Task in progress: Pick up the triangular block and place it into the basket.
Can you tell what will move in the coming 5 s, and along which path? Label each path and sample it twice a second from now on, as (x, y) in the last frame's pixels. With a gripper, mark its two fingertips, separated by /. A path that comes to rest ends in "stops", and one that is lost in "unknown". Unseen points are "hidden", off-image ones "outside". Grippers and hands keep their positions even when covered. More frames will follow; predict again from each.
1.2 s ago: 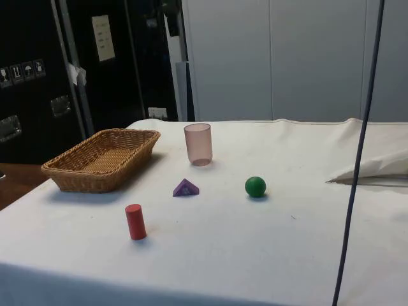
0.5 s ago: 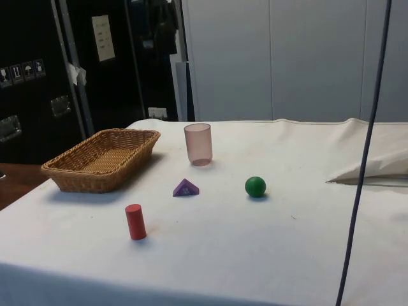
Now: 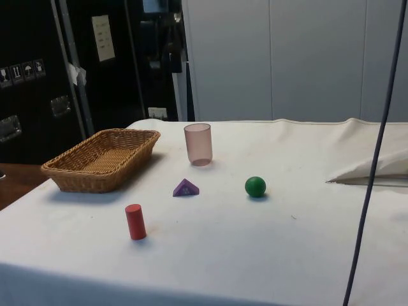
purple triangular block: (186, 189) (186, 189) (186, 189) (186, 189) (186, 189) (186, 189) (185, 189) (185, 191) (176, 181) (159, 162) (139, 149)
black robot gripper: (156, 82)/(177, 71) (158, 108)/(178, 95) (160, 134)/(179, 119) (165, 156)/(182, 140) (174, 172)/(187, 154) (175, 184)/(186, 164) (177, 192)/(184, 175) (179, 196)/(182, 188) (170, 185)/(174, 179) (154, 165)/(158, 160) (134, 152)/(138, 147)

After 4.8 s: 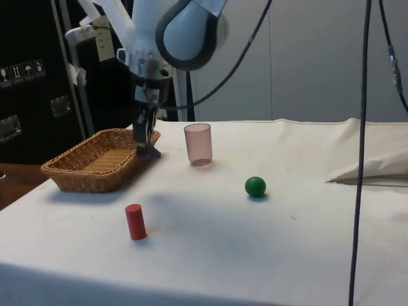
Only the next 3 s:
purple triangular block: (148, 152) (127, 144) (111, 145) (109, 157) (110, 161) stops
black robot gripper: (142, 156)/(147, 150) (121, 147)/(126, 142) (105, 148)/(110, 143) (103, 161)/(108, 155) (98, 163)/(108, 151) (92, 156)/(107, 141) (96, 142)/(111, 127)

